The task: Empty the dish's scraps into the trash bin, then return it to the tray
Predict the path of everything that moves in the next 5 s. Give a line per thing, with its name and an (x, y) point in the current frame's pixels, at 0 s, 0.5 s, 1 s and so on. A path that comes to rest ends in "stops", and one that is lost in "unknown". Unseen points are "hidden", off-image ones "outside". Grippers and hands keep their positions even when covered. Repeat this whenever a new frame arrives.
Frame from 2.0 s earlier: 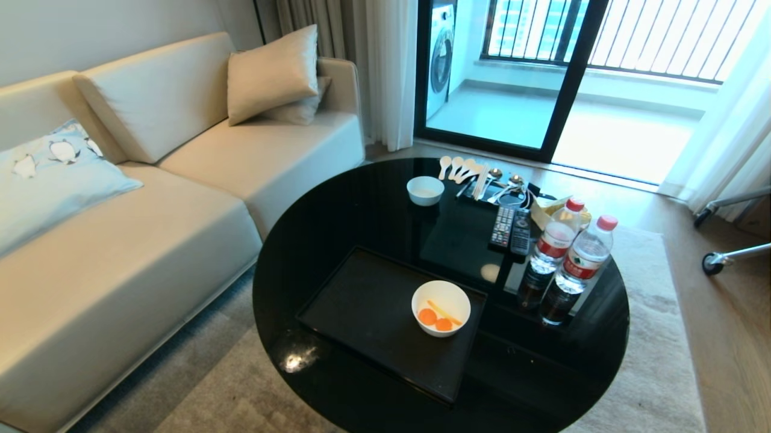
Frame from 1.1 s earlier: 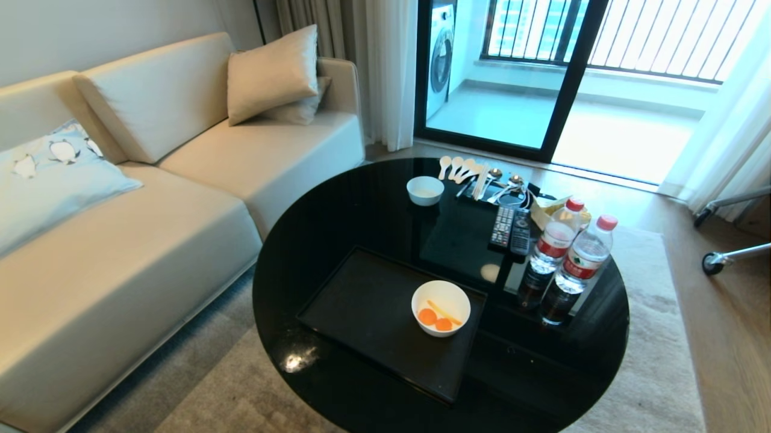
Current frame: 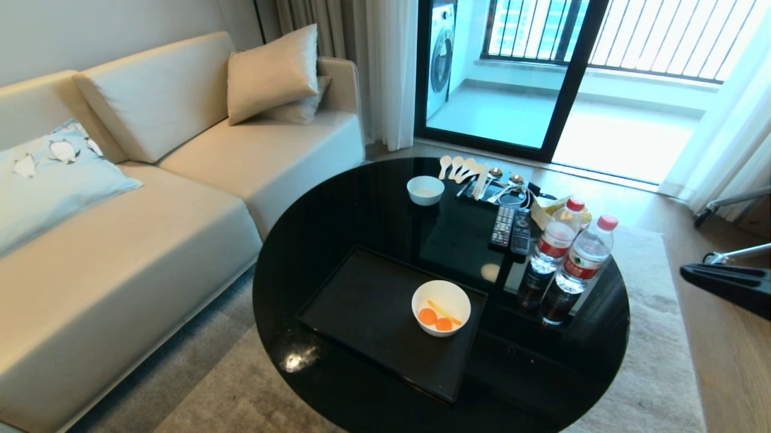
robot's right gripper: (706, 276) (553, 254) (498, 294) (474, 310) (466, 311) (466, 318) (456, 311) (457, 310) (464, 306) (468, 310) (469, 314)

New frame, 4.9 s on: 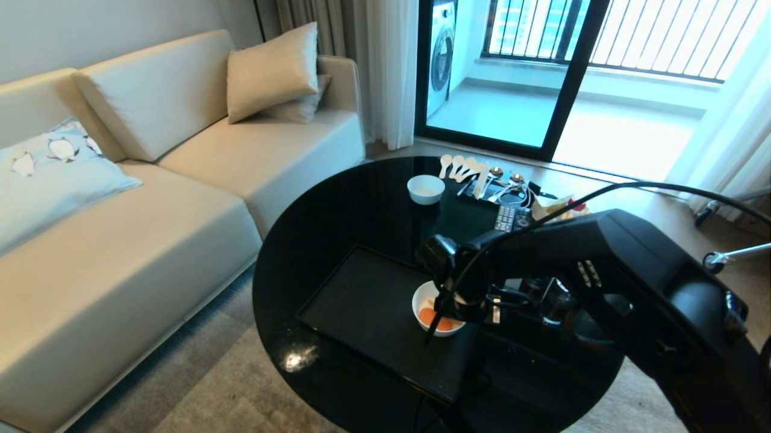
white bowl: (441, 308) (442, 309) (443, 310) (446, 313) (451, 314) (476, 299) (529, 295) (596, 331) (635, 358) (658, 377) (681, 396)
orange carrot slice: (428, 316) (429, 318) (431, 319) (434, 320) (443, 324) (468, 309) (518, 305) (579, 341) (612, 368) (631, 389) (649, 409)
orange carrot slice: (443, 325) (446, 325) (448, 326) (451, 327) (460, 327) (487, 313) (541, 310) (605, 351) (640, 382) (661, 404) (682, 427)
thin yellow food strip: (445, 312) (446, 313) (447, 314) (450, 315) (457, 317) (481, 301) (535, 298) (598, 336) (632, 363) (652, 382) (672, 402)
robot's right gripper: (468, 313) (469, 316) (469, 320) (470, 321) (476, 316) (506, 303) (563, 300) (641, 344) (694, 390) (728, 430) (736, 432)

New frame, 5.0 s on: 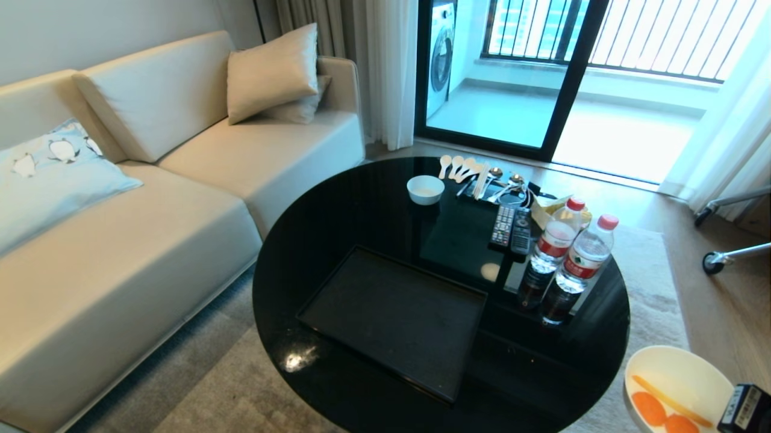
white bowl: (681, 396) (686, 401) (691, 406) (692, 407) (693, 407) (695, 407) (696, 406) (698, 408) stops
orange carrot slice: (649, 409) (653, 413) (657, 418) (658, 419) (659, 420) (660, 420) (661, 419) (663, 420) (666, 422) stops
orange carrot slice: (682, 427) (685, 430) (688, 432) (689, 432) (690, 432) (691, 432) (692, 432) (694, 432) (697, 432) hidden hidden
thin yellow food strip: (672, 402) (676, 406) (679, 411) (680, 412) (681, 412) (683, 412) (684, 411) (686, 413) stops
robot's right gripper: (736, 432) outside outside outside outside outside outside outside outside stops

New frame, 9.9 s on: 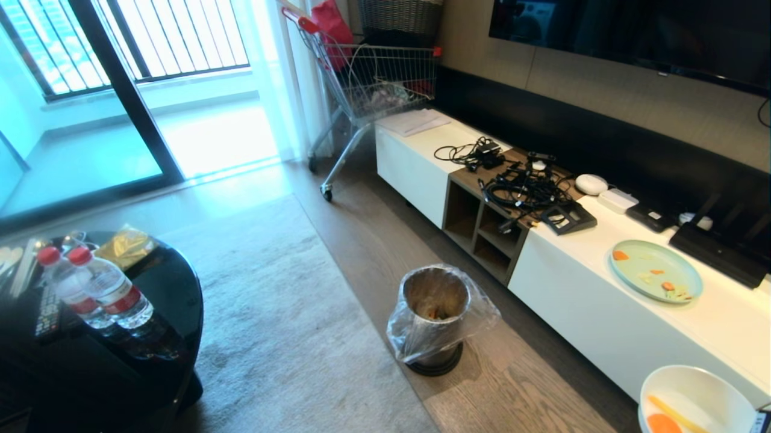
white bowl: (700, 419) (696, 412) (691, 396) (681, 374) (675, 360) (670, 344) (657, 317) (647, 294) (630, 269) (594, 216) (550, 174)
orange carrot slice: (665, 431) (661, 424) (657, 407) (646, 381) (640, 367) (636, 350) (623, 324) (611, 301) (595, 278) (566, 229) (528, 190)
orange carrot slice: hidden (694, 432) (690, 424) (681, 401) (674, 387) (670, 370) (656, 341) (644, 317) (627, 292) (595, 237) (556, 191)
thin yellow food strip: (688, 422) (684, 415) (679, 398) (670, 373) (663, 359) (659, 341) (645, 314) (634, 291) (617, 268) (585, 217) (544, 174)
robot's right gripper: outside outside (748, 428) (738, 403) (727, 384) (727, 372) (708, 335) (696, 314) (679, 290) (639, 227) (591, 173)

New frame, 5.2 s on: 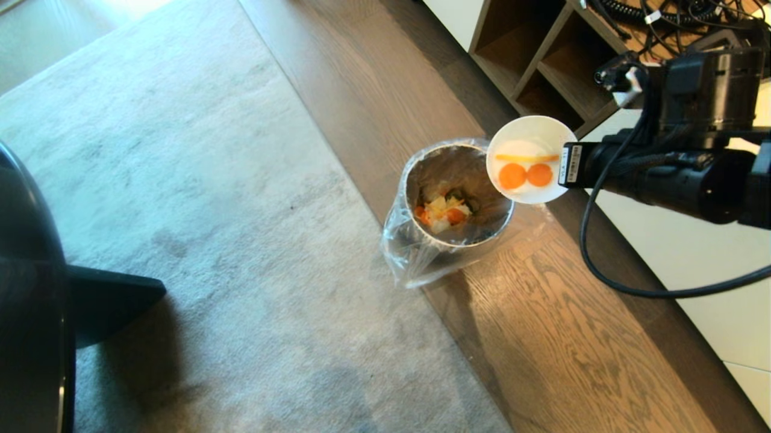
white bowl: (532, 160) (511, 141) (488, 140) (479, 148) (472, 149) (471, 151) (466, 156) (483, 153) (479, 139) (475, 126) (477, 131)
orange carrot slice: (512, 176) (496, 154) (481, 147) (474, 153) (469, 154) (471, 155) (464, 156) (479, 152) (470, 141) (457, 211) (457, 216)
orange carrot slice: (540, 174) (522, 146) (505, 137) (496, 142) (490, 142) (490, 144) (483, 144) (494, 141) (492, 134) (472, 174) (457, 215)
thin yellow food strip: (526, 159) (508, 133) (485, 129) (476, 137) (470, 141) (470, 144) (463, 147) (477, 144) (472, 181) (451, 207) (449, 208)
robot's right gripper: (575, 159) (551, 130) (529, 123) (519, 127) (511, 135) (509, 137) (497, 139) (511, 139) (511, 121) (512, 107) (515, 110)

